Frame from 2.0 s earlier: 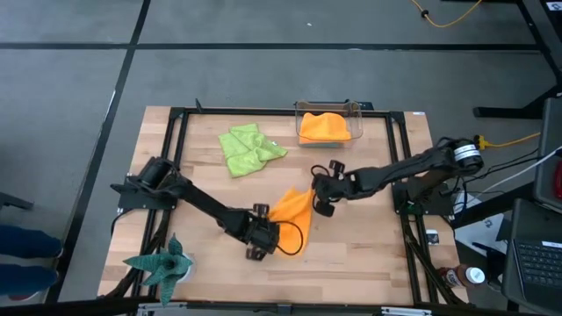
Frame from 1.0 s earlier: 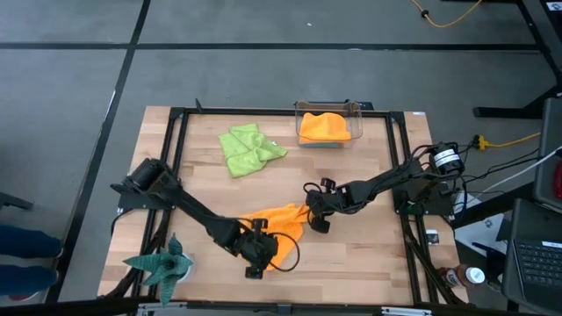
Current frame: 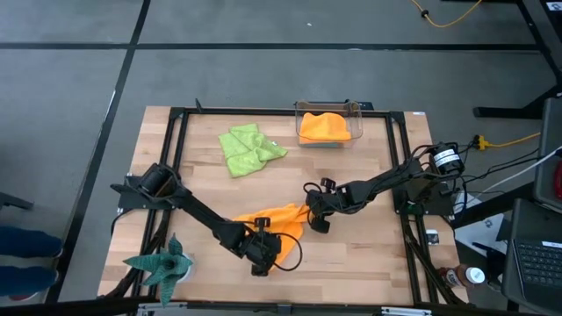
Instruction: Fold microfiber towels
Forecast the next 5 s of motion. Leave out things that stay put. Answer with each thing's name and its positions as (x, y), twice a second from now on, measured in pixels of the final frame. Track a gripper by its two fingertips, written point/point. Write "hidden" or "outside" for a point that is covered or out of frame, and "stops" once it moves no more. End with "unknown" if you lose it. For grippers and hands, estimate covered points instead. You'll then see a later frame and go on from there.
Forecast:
orange microfiber towel: (274, 232) (275, 232) (278, 233) (284, 219) (287, 179) (283, 163) (284, 177) (285, 191) (285, 203) stops
robot's left gripper: (275, 244)/(275, 250) (277, 242)/(277, 242) (261, 215)/(261, 215) (249, 189)/(249, 189) (236, 151)/(236, 151) (248, 171)/(248, 171) (258, 258)/(258, 258) (259, 222)/(259, 222) (251, 190)/(251, 190) (250, 181)/(253, 189) (243, 213)/(246, 223)
robot's right gripper: (311, 207)/(311, 207) (311, 207)/(311, 207) (313, 202)/(313, 201) (323, 185)/(323, 185) (336, 144)/(336, 144) (328, 170)/(328, 170) (328, 240)/(328, 240) (312, 209)/(312, 209) (314, 175)/(314, 175) (311, 173)/(315, 165) (298, 203)/(300, 193)

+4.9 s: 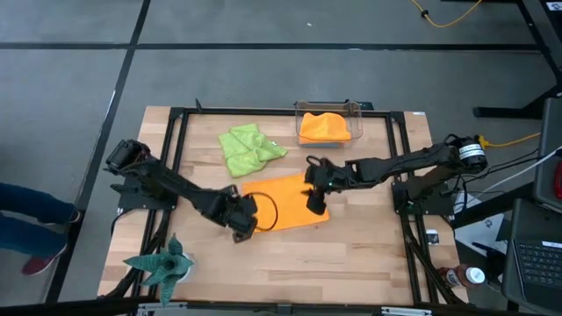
orange microfiber towel: (285, 203) (285, 203) (277, 204) (283, 226) (287, 230) (289, 232) (284, 227) (275, 220) stops
robot's left gripper: (245, 208)/(248, 218) (241, 217)/(244, 227) (240, 219)/(243, 229) (240, 219)/(243, 229) (241, 220)/(244, 230) (245, 218)/(249, 228) (245, 218)/(249, 227) (245, 218)/(249, 228) (260, 244)/(260, 256) (262, 255)/(261, 266) (262, 256)/(261, 267)
robot's right gripper: (301, 193)/(304, 183) (273, 206)/(277, 198) (269, 205)/(273, 199) (279, 235)/(275, 229) (290, 237)/(286, 231) (287, 225)/(290, 218) (273, 223)/(276, 216) (258, 215)/(259, 207) (290, 249)/(288, 240) (302, 262)/(299, 253) (303, 261)/(299, 248)

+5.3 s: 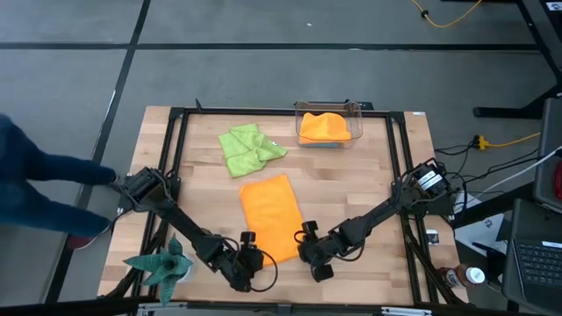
orange microfiber towel: (272, 219) (272, 221) (271, 226) (268, 226) (265, 217) (266, 214) (265, 213) (263, 213) (263, 213) (263, 206) (267, 196)
robot's left gripper: (262, 255)/(261, 265) (261, 259)/(261, 259) (267, 269)/(267, 269) (263, 262)/(263, 262) (249, 230)/(249, 230) (243, 212)/(243, 213) (239, 201)/(239, 208) (224, 199)/(227, 207) (230, 198)/(234, 205) stops
robot's right gripper: (303, 257)/(300, 247) (302, 250)/(302, 250) (300, 251)/(300, 250) (295, 244)/(295, 244) (284, 208)/(284, 208) (279, 194)/(279, 191) (281, 194)/(283, 186) (280, 210)/(281, 202) (271, 228)/(270, 219) (268, 238)/(266, 221) (266, 214)/(268, 205)

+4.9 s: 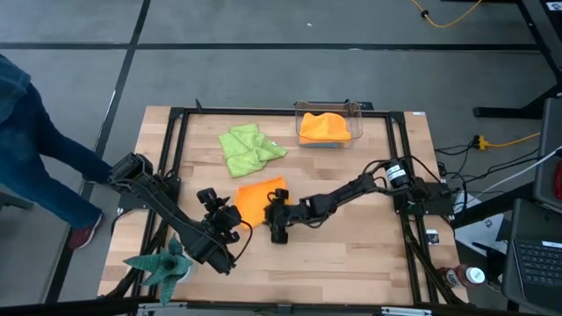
orange microfiber towel: (263, 201) (283, 175) (303, 149) (323, 123) stops
green microfiber towel: (249, 150) (249, 150) (249, 150) (249, 150) (249, 150) (249, 150) (249, 150) (249, 150) (249, 150) (260, 164) (277, 187)
robot's left gripper: (230, 198)/(234, 205) (231, 199)/(235, 206) (233, 201)/(237, 208) (233, 201)/(237, 209) (233, 201)/(237, 208) (234, 198)/(238, 206) (233, 200)/(237, 207) (234, 202)/(239, 209) (237, 211)/(241, 219) (236, 215)/(240, 222) (243, 220)/(247, 228)
robot's right gripper: (265, 220)/(267, 207) (268, 196)/(268, 196) (298, 147)/(299, 146) (325, 112)/(326, 111) (329, 103)/(329, 102) (328, 107)/(328, 106) (326, 138)/(327, 128) (292, 164)/(292, 154) (268, 158)/(271, 150) (271, 176)/(273, 169) (303, 220)/(303, 211)

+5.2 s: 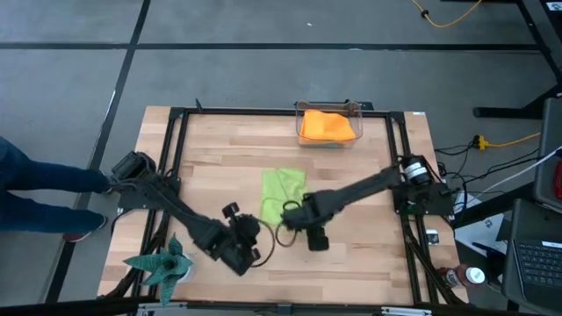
robot's left gripper: (254, 223)/(258, 231) (263, 199)/(267, 206) (264, 196)/(268, 202) (266, 197)/(270, 203) (266, 199)/(270, 205) (268, 200)/(270, 204) (269, 202)/(269, 202) (269, 203)/(269, 203) (269, 203)/(269, 203) (271, 205)/(271, 205) (260, 194)/(260, 194)
robot's right gripper: (312, 231)/(311, 221) (343, 241)/(340, 232) (341, 237)/(339, 228) (342, 237)/(341, 228) (341, 237)/(340, 228) (331, 226)/(333, 217) (322, 225)/(324, 216) (325, 219)/(325, 210) (324, 219)/(325, 213) (321, 212)/(321, 212) (328, 188)/(328, 188)

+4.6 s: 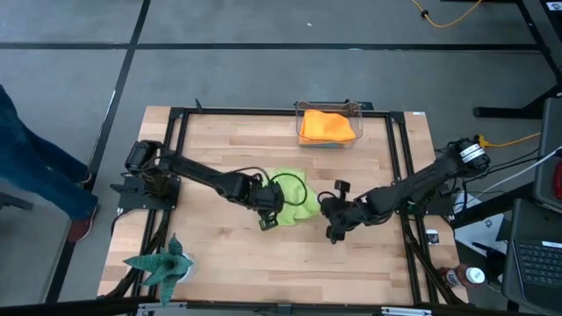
green microfiber towel: (291, 197) (291, 193) (290, 199) (292, 186) (287, 182) (286, 201) (286, 219) (286, 215) (285, 211) (280, 214) (274, 218)
robot's left gripper: (271, 205)/(271, 205) (254, 189)/(254, 189) (252, 194)/(252, 194) (255, 180)/(255, 180) (252, 182)/(252, 182) (252, 256)/(252, 256) (253, 222)/(253, 222) (248, 195)/(248, 195) (246, 184)/(249, 191) (241, 176)/(245, 184) (233, 174)/(238, 182)
robot's right gripper: (322, 209)/(322, 209) (332, 184)/(332, 184) (337, 186)/(337, 186) (337, 166)/(337, 166) (340, 177)/(340, 177) (329, 254)/(329, 254) (320, 216)/(320, 216) (321, 198)/(321, 198) (319, 193)/(323, 187) (302, 201)/(306, 195) (279, 198)/(283, 195)

